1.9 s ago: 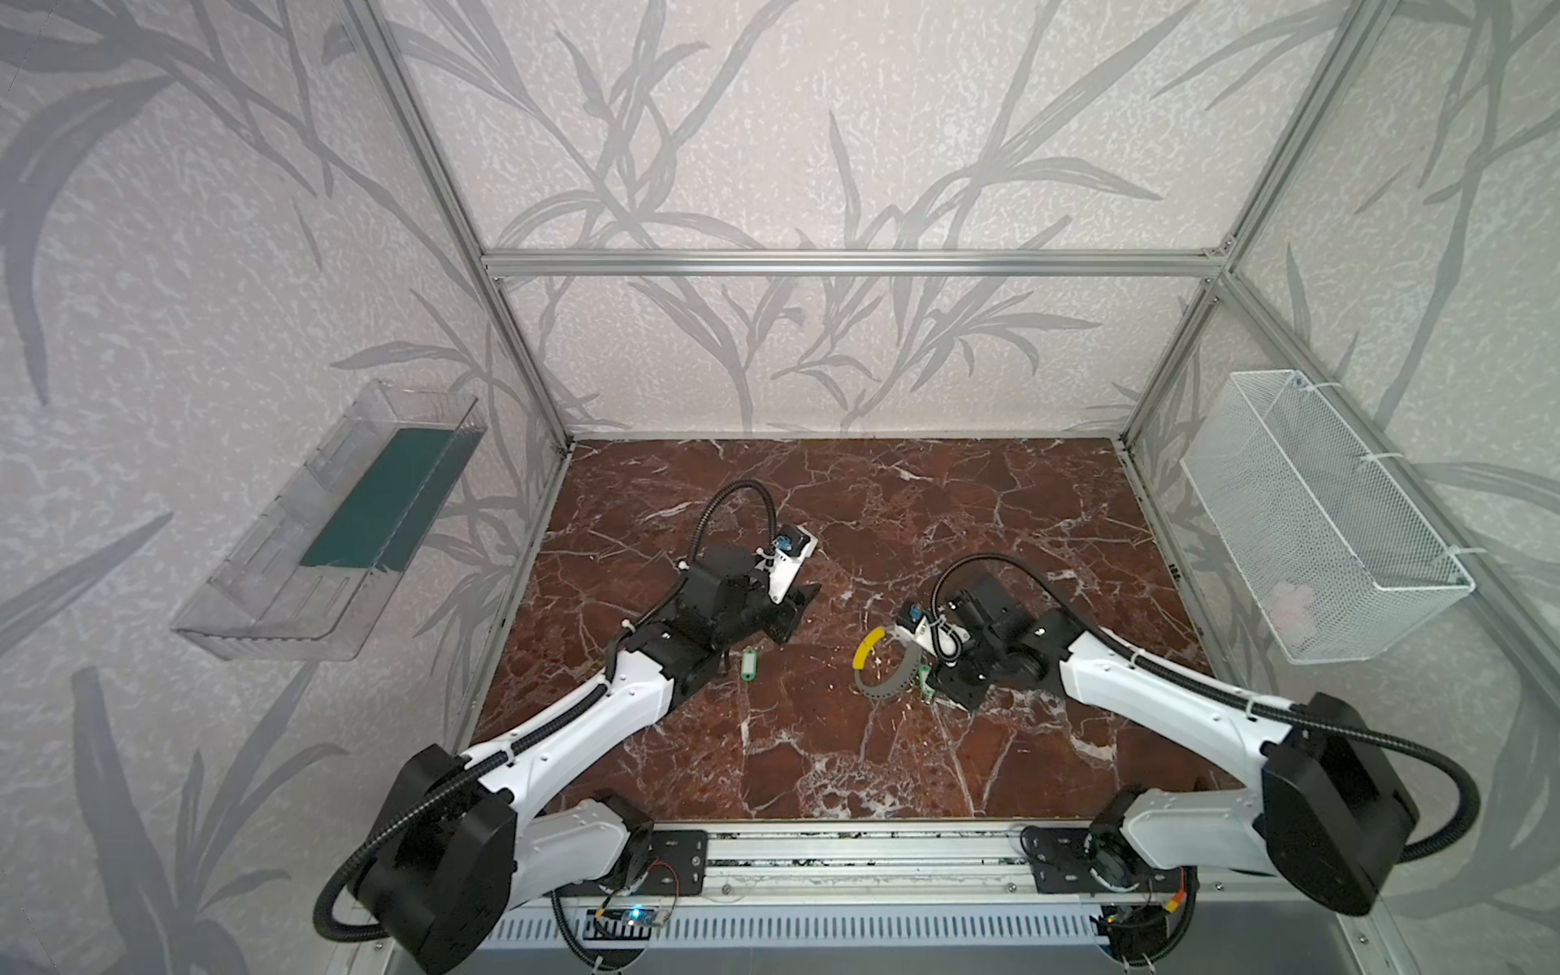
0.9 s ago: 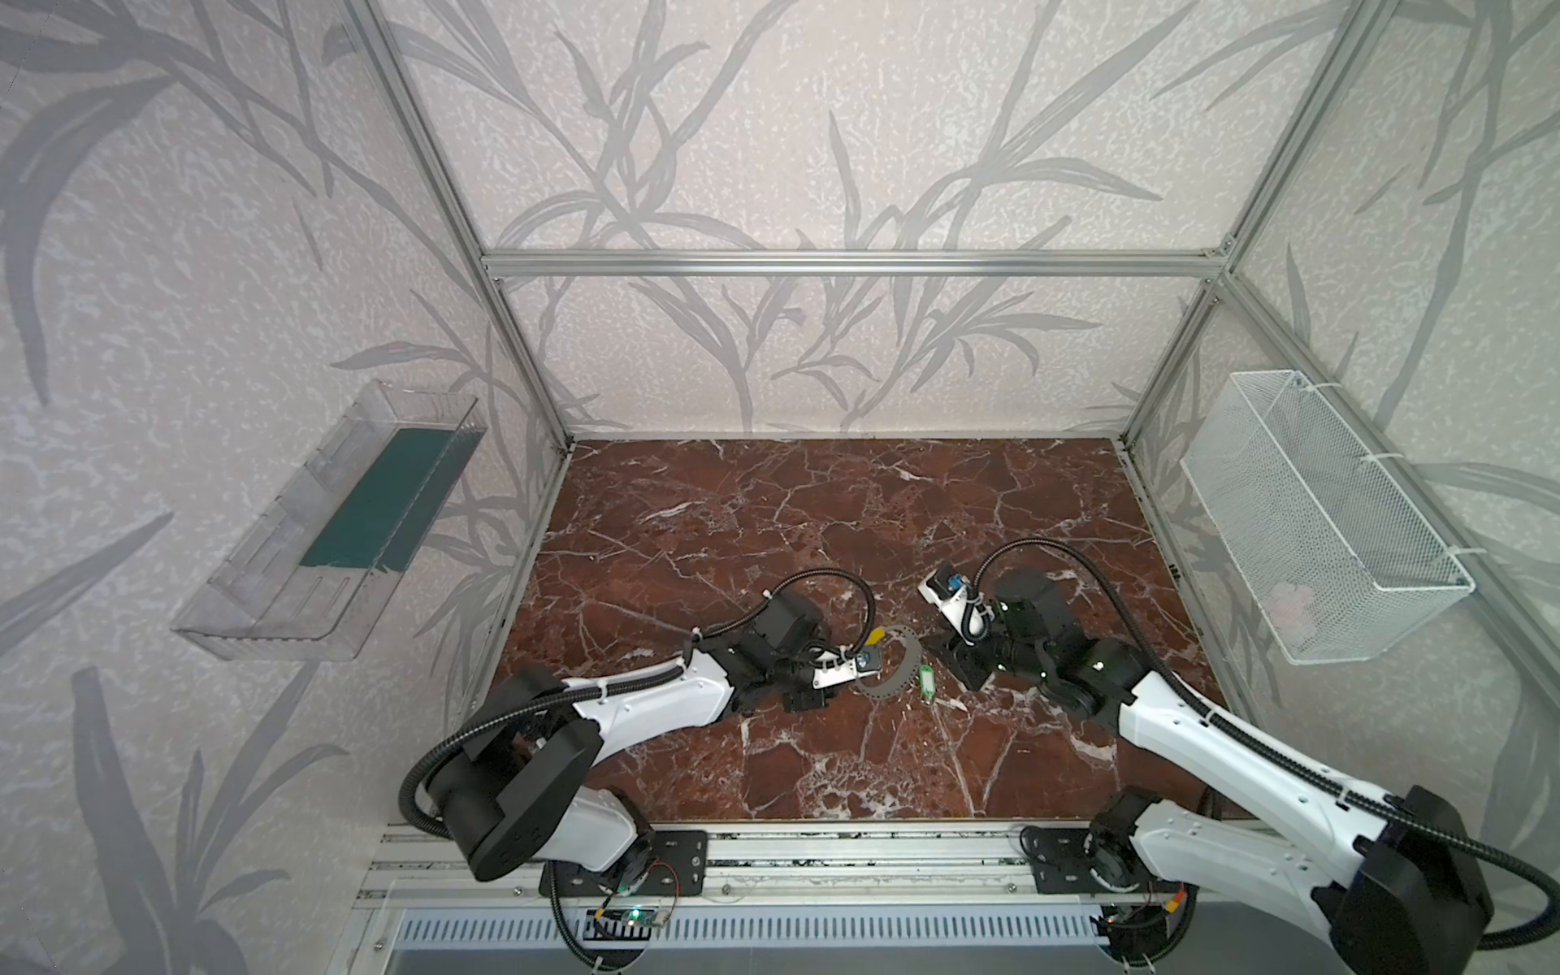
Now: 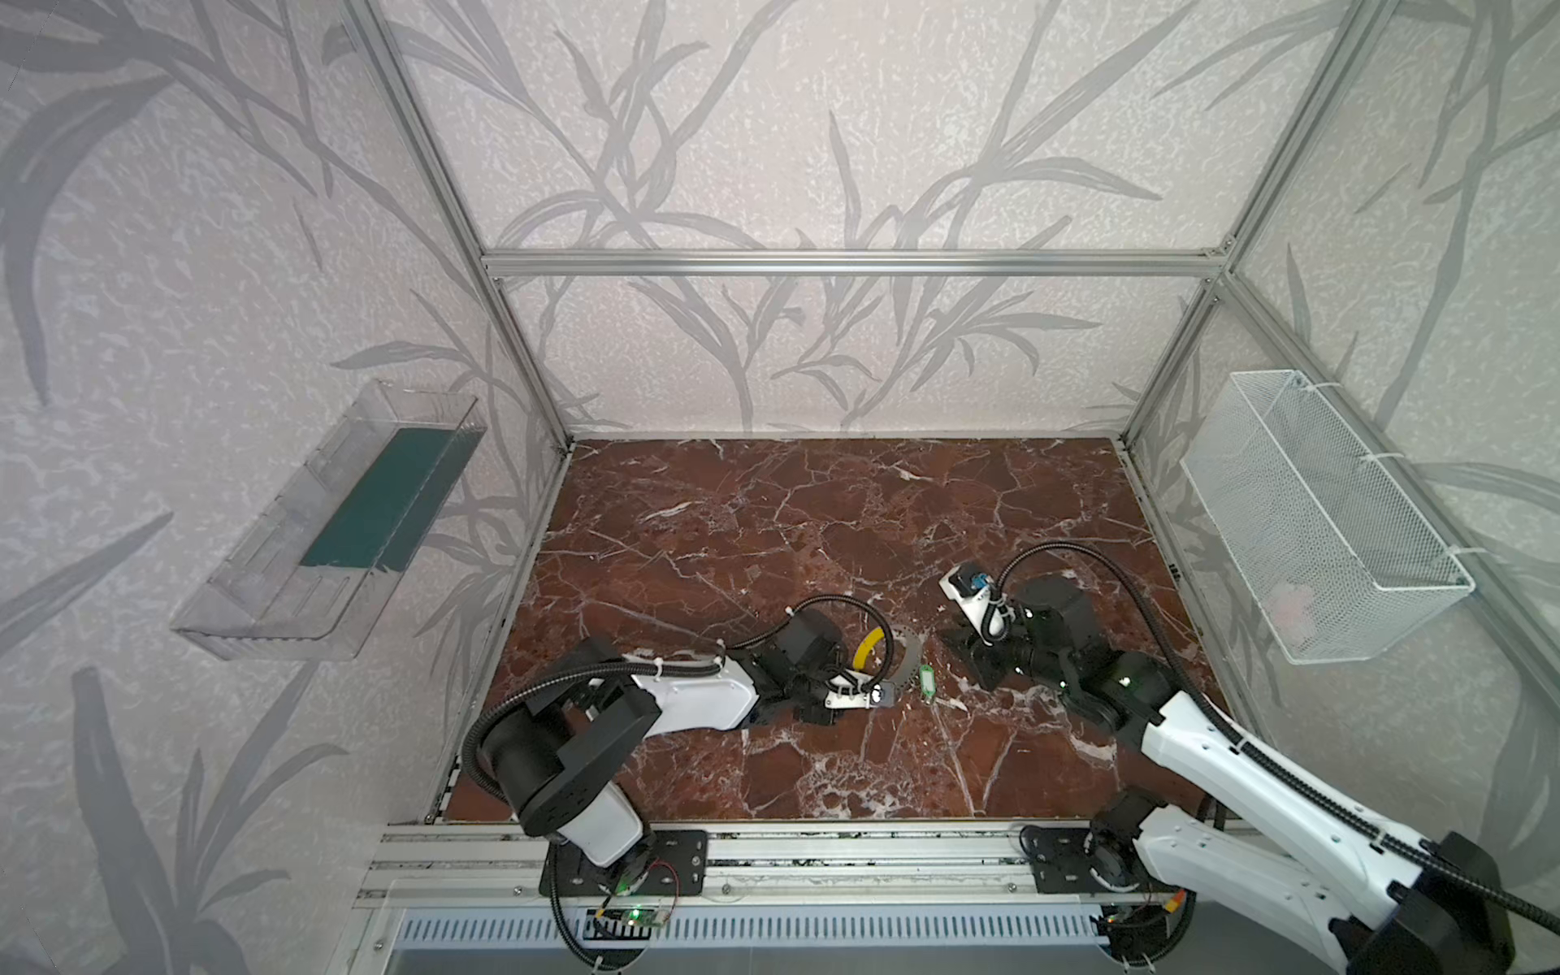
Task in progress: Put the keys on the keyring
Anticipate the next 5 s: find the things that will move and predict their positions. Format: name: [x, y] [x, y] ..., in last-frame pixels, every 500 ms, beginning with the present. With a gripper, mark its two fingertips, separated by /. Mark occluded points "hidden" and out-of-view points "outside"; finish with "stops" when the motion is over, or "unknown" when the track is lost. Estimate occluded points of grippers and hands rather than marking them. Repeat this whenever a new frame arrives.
metal keyring with yellow sleeve: [887, 661] [887, 661] [890, 659] [894, 656] [903, 647] [908, 645] [912, 649] [913, 648] stops
key with green tag: [926, 680] [931, 680] [896, 711] [873, 725] [895, 678] [906, 671] [904, 710] [908, 700] [896, 700] stops
left gripper: [882, 690]/[880, 702] [882, 695]/[880, 702] [886, 666]/[884, 674] [891, 642]/[889, 649] [898, 633]/[898, 641] [906, 631]/[906, 639] [910, 631]/[910, 638] [909, 629]/[909, 636] [897, 625]/[897, 632] [900, 622]/[900, 629] [907, 615]/[907, 623]
right gripper: [936, 641]/[946, 629] [943, 641]/[953, 629] [934, 644]/[942, 630] [925, 645]/[932, 631] [920, 643]/[925, 631] stops

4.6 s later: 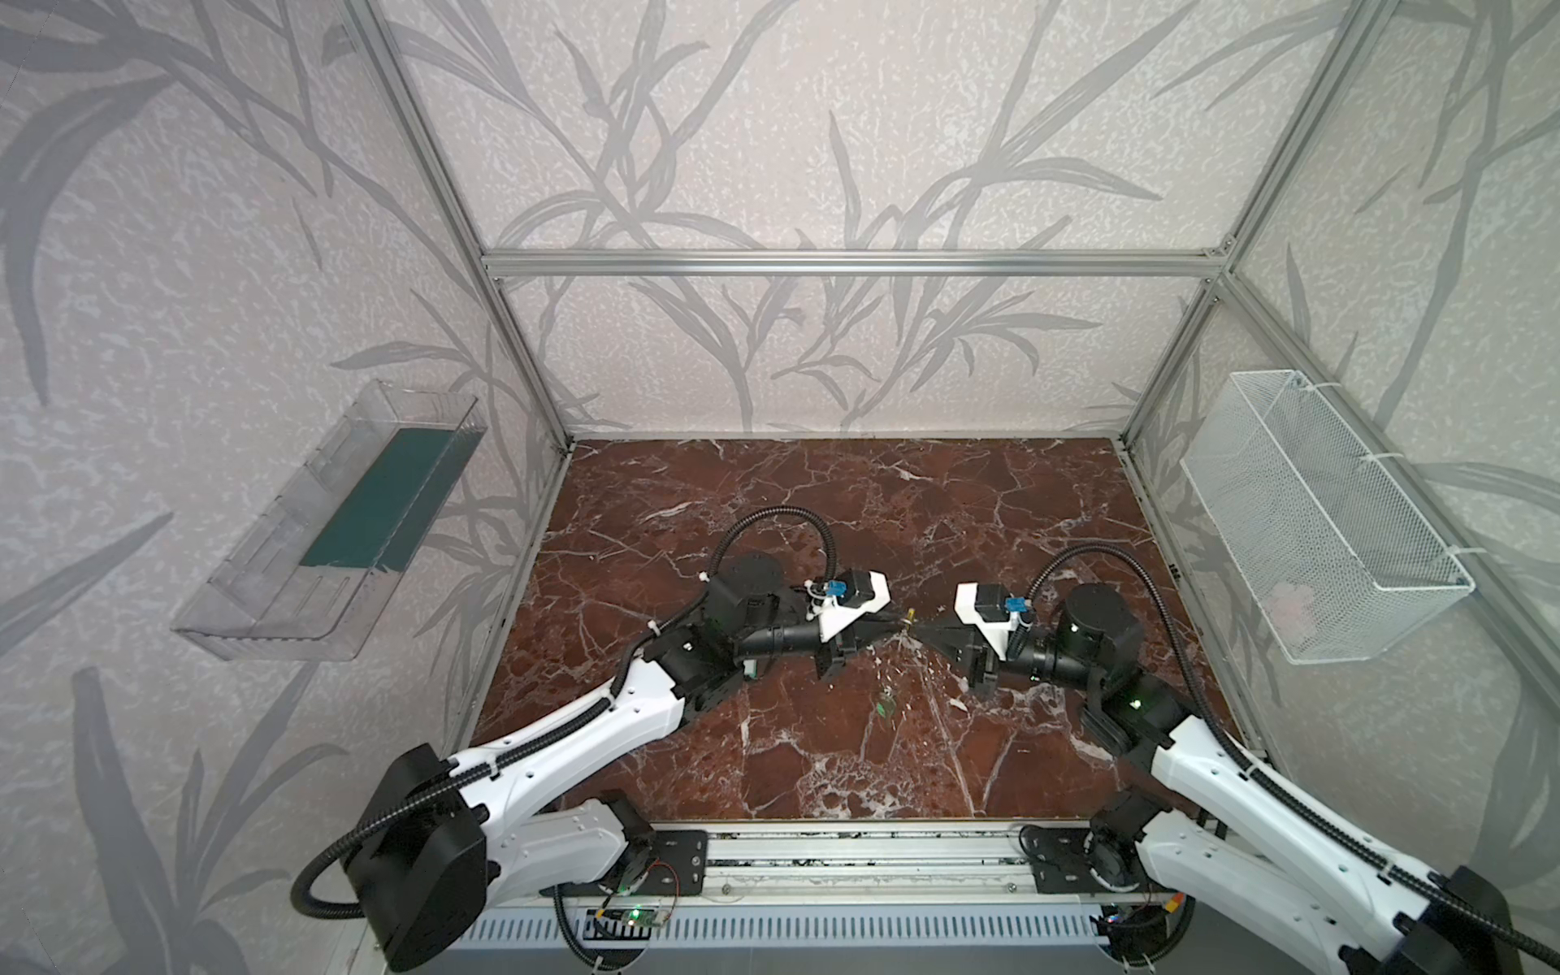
metal keyring with yellow sleeve: [904, 641] [911, 636] [918, 631] [924, 624] [923, 618] [917, 625] [926, 639] [933, 649] [934, 639] [934, 619] [938, 623]
key with green tag: [885, 704] [894, 702] [902, 699] [909, 688] [909, 658] [915, 676] [916, 682] [912, 682] [912, 672] [916, 653] [927, 675]
left gripper: [902, 622]/[902, 629] [909, 614]/[909, 621] [916, 606]/[916, 613] [921, 600]/[921, 607] [920, 603]/[920, 610] [913, 606]/[913, 614] [918, 625]/[918, 632] [924, 635]/[924, 643] [930, 625]/[930, 633] [936, 607]/[936, 614] [938, 611]/[938, 619]
right gripper: [912, 634]/[914, 626] [918, 629]/[922, 619] [924, 623]/[930, 611] [928, 619]/[935, 605] [926, 619]/[931, 609] [924, 627]/[929, 615] [926, 635]/[930, 625] [932, 640]/[937, 630] [941, 636]/[945, 624] stops

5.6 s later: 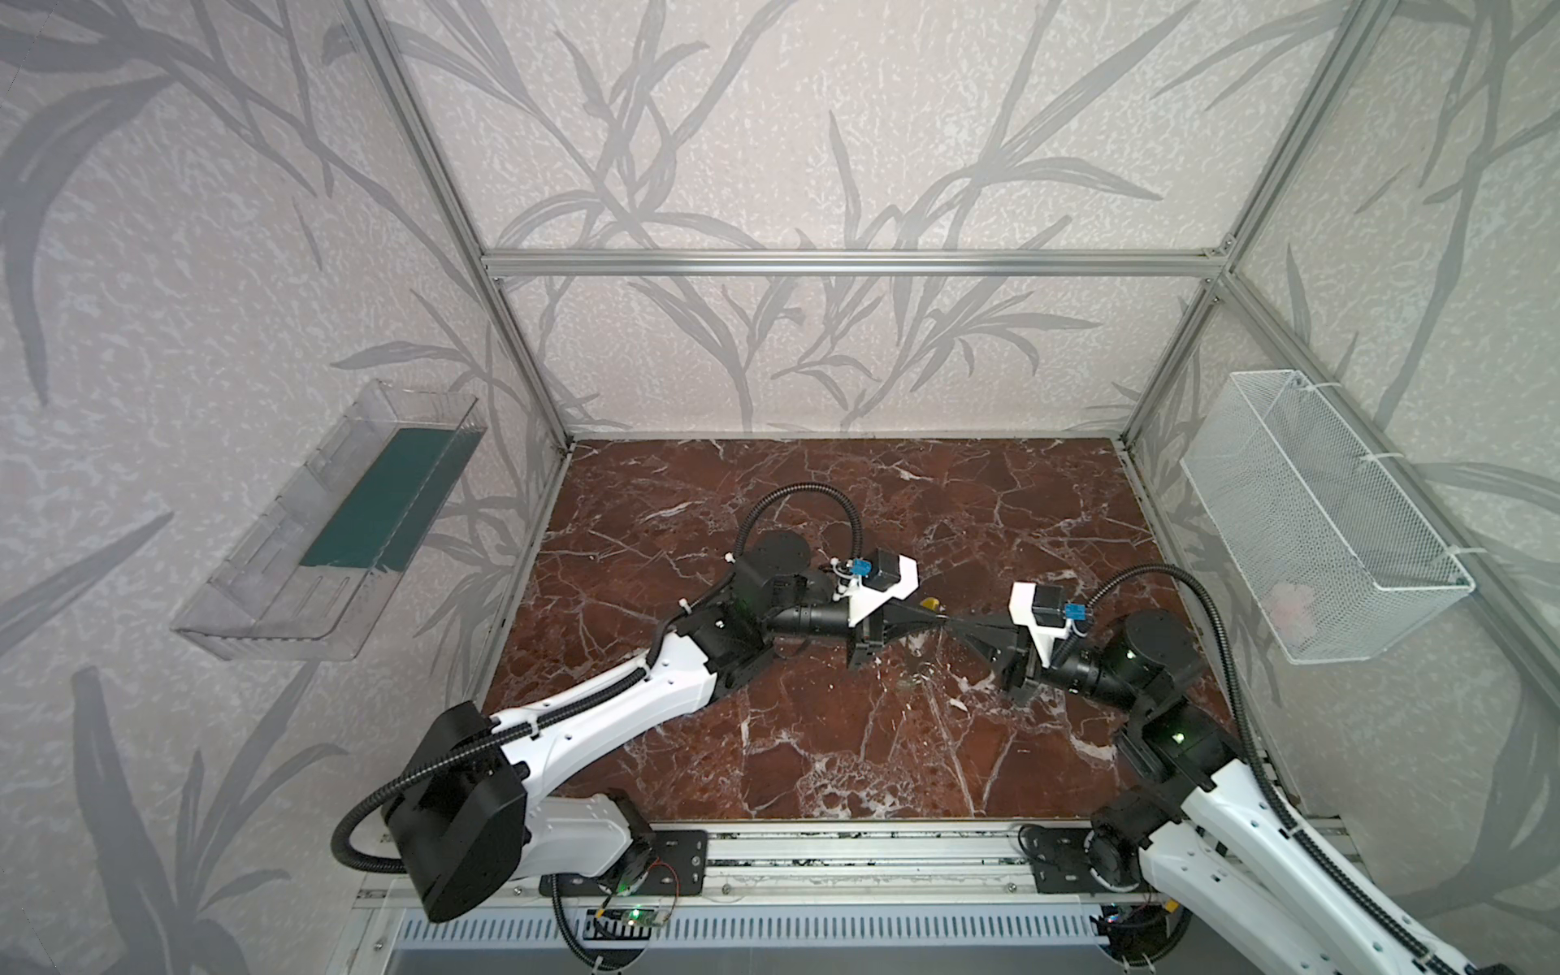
metal keyring with yellow sleeve: [929, 624] [939, 635] [941, 642] [939, 647] [938, 648] [929, 627] [874, 577] [833, 552] [799, 536] [781, 533] [775, 539]
key with green tag: [916, 653] [926, 678] [924, 697] [924, 695] [922, 704] [908, 654] [861, 608] [826, 581] [795, 558] hidden hidden
left gripper: [938, 617]/[938, 624] [935, 616]/[935, 624] [931, 626]/[931, 633] [929, 634]/[929, 642] [931, 636]/[931, 643] [921, 603]/[921, 610] [868, 546]/[870, 553] [822, 533]/[825, 539] [780, 532]/[784, 537] [764, 535]/[769, 540] [765, 541]/[770, 546]
right gripper: [946, 629]/[948, 619] [942, 633]/[945, 623] [938, 639]/[943, 629] [938, 641]/[943, 631] [938, 639]/[943, 629] [938, 631]/[945, 615] [901, 641]/[915, 624] [836, 651]/[850, 637] [766, 661]/[779, 650] [769, 684]/[780, 673] [819, 714]/[829, 702]

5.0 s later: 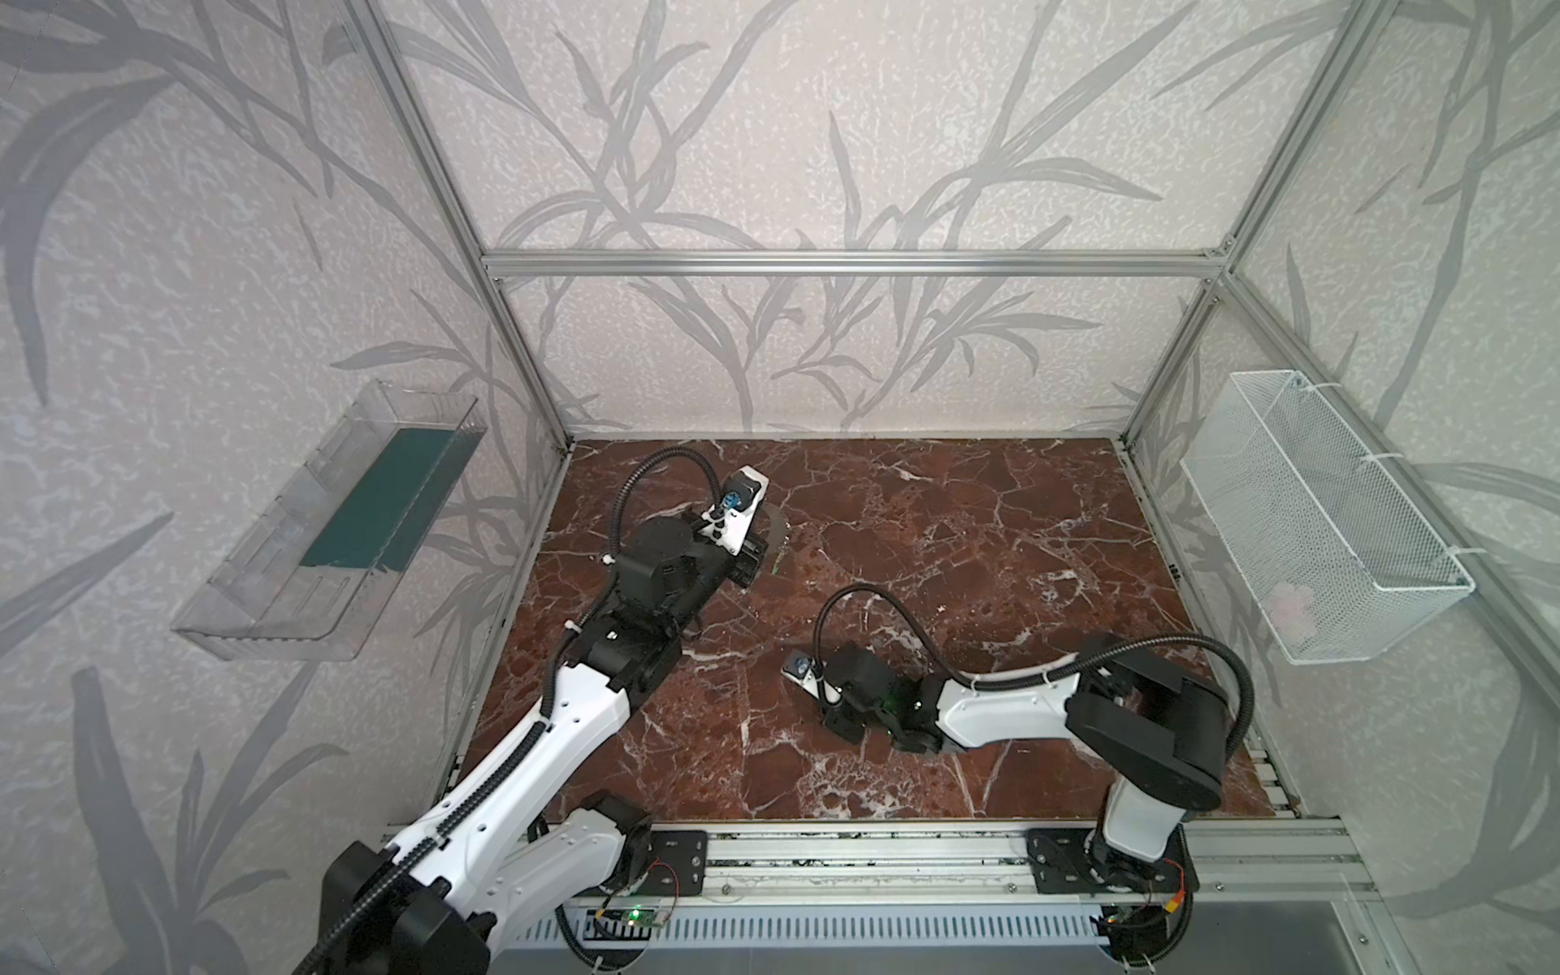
metal keyring with yellow sleeve: [775, 539] [795, 539] [790, 539] [792, 544] [799, 546] [799, 548] [798, 550] [797, 551] [820, 554] [868, 566] [906, 590]
key with green tag: hidden hidden hidden hidden [806, 586] [801, 591] [794, 579] hidden [817, 586] [858, 603] [883, 623]
key with green tag: hidden [831, 695] [831, 695] [826, 700] [858, 709] [858, 709] hidden hidden [882, 684] [925, 648] [949, 642]
left gripper: [765, 541]/[770, 546] [787, 541]/[792, 546] [782, 539]/[787, 544] [785, 544]/[790, 548] [785, 544]/[790, 548] [787, 544]/[792, 548] [787, 546]/[792, 550] [789, 546]/[794, 551] [813, 540]/[817, 546] [863, 543]/[865, 550] [907, 568]/[909, 575]
right gripper: [819, 714]/[829, 702] [868, 702]/[877, 692] [831, 709]/[843, 700] [831, 704]/[841, 695] [862, 718]/[872, 709] [857, 715]/[866, 707] [856, 714]/[863, 707] [856, 714]/[861, 709] [881, 687]/[886, 682] [924, 643]/[928, 638] [951, 637]/[954, 632]

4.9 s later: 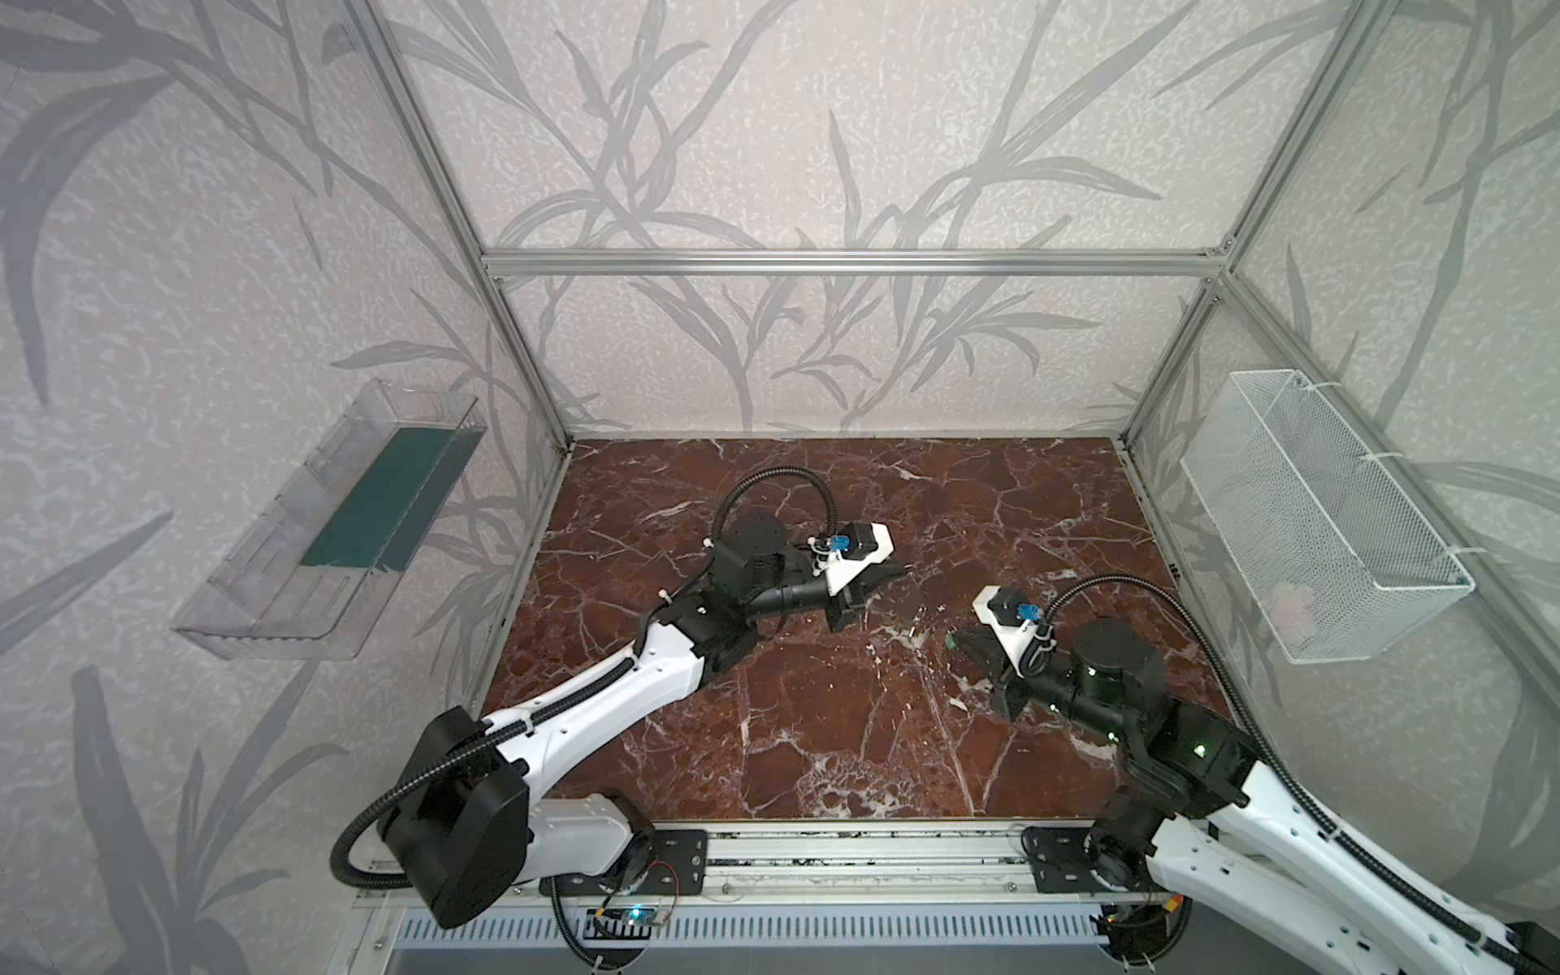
metal keyring with yellow sleeve: [907, 587] [902, 602] [858, 590] [841, 584] [839, 578] [838, 575] [837, 574] [836, 573] [840, 577] [865, 584] [896, 592]
key with green tag: [882, 619] [887, 636] hidden [836, 617] [840, 609] [842, 603] [841, 600] [839, 598] [837, 623] [861, 638] [893, 649]
key with green tag: [951, 641] [941, 646] hidden hidden hidden hidden hidden hidden [877, 697] [897, 678] [921, 653]
left gripper: [907, 565]/[909, 573] [907, 578]/[909, 585] [856, 578]/[859, 585] [829, 581]/[831, 588] [821, 580]/[823, 587] [819, 578]/[821, 585] [819, 578]/[821, 585] [819, 578]/[821, 585] [825, 576]/[827, 583] [852, 575]/[855, 583] [885, 575]/[887, 583]
right gripper: [953, 636]/[955, 631] [943, 639]/[946, 634] [922, 686]/[927, 681] [894, 702]/[898, 697] [880, 695]/[885, 690] [880, 693]/[885, 688] [880, 695]/[885, 690] [880, 697]/[885, 692] [882, 695]/[887, 690] [902, 675]/[907, 670] [926, 651]/[931, 646]

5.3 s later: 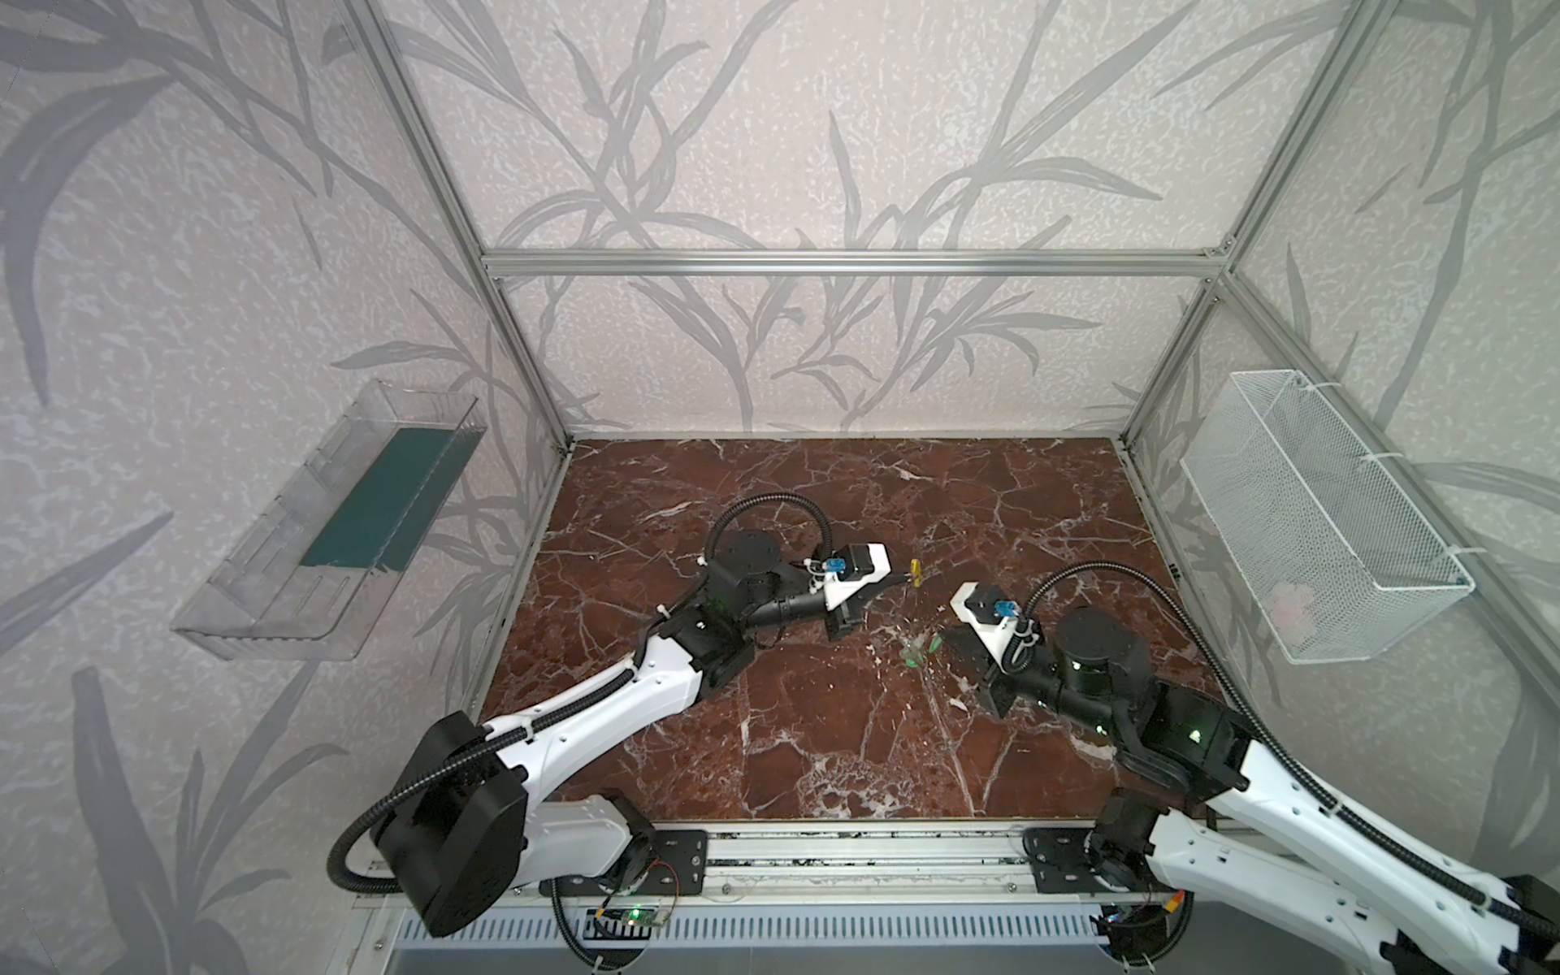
metal keyring with yellow sleeve: [914, 597] [914, 609] [921, 618] [926, 622] [928, 624] [931, 630] stops
key with green tag: [912, 656] [907, 649] [905, 662] [912, 649] [908, 663] [907, 684] [917, 676] [923, 669] [921, 681] [914, 697] [909, 692]
left gripper: [904, 575]/[907, 583] [904, 600]/[907, 608] [909, 618]/[909, 625] [914, 624]/[914, 631] [916, 626]/[916, 633] [919, 628]/[919, 635] [925, 621]/[925, 628] stops

